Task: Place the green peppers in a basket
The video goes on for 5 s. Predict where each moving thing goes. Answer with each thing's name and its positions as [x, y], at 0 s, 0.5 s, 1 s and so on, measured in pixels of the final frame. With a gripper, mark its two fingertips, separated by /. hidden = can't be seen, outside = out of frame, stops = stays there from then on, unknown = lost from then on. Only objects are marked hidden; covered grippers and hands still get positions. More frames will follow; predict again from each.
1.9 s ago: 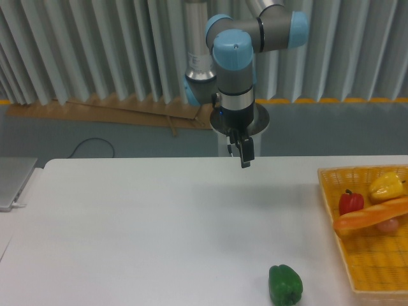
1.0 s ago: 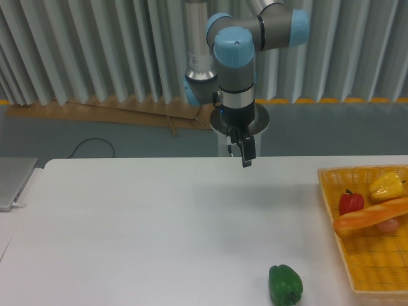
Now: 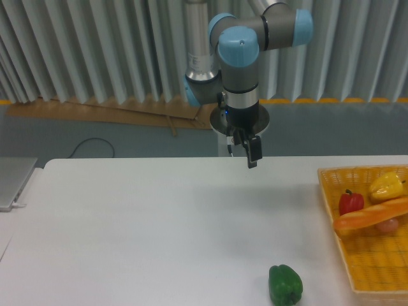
gripper: [251, 166]/[238, 144] [272, 176]/[250, 157] [289, 186]/[257, 174] [294, 196]/[260, 185] [294, 199]/[260, 188] [295, 199]/[260, 189] [294, 199]/[260, 188] [297, 199]/[263, 189] [304, 206]/[269, 197] [308, 217]/[272, 211] [306, 227]/[270, 222]

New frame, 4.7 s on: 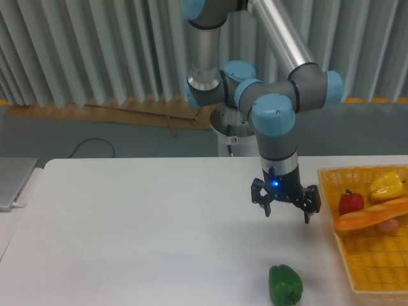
gripper: [306, 221]/[270, 215] [304, 235]/[268, 229] [307, 247]/[270, 246] [307, 261]/[269, 263] [305, 266]/[268, 264] [302, 270]/[265, 267] [310, 271]/[272, 270] [314, 274]/[277, 274] [313, 274]/[276, 273] [300, 283]/[264, 281] [299, 282]/[264, 279]

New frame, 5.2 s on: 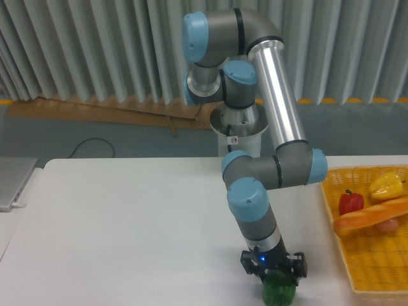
green bell pepper: [279, 288] [282, 283] [286, 279] [306, 264] [326, 249] [347, 237] [373, 231] [383, 231] [393, 238] [402, 245] [407, 248]
gripper: [295, 283]/[268, 281] [293, 282]/[271, 281] [298, 275]/[275, 274] [321, 252]/[298, 252] [335, 242]/[311, 241] [361, 233]/[337, 231] [388, 227]/[363, 225] [398, 227]/[373, 226] [401, 230]/[373, 228] outside/[371, 221] [382, 227]/[347, 211]

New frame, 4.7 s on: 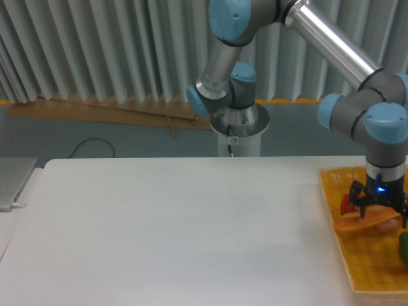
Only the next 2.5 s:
gripper: outside/[368, 216] [359, 228]/[328, 208] [317, 222]/[294, 198] [290, 209]/[270, 184] [268, 191]/[251, 168] [267, 186]/[250, 163]

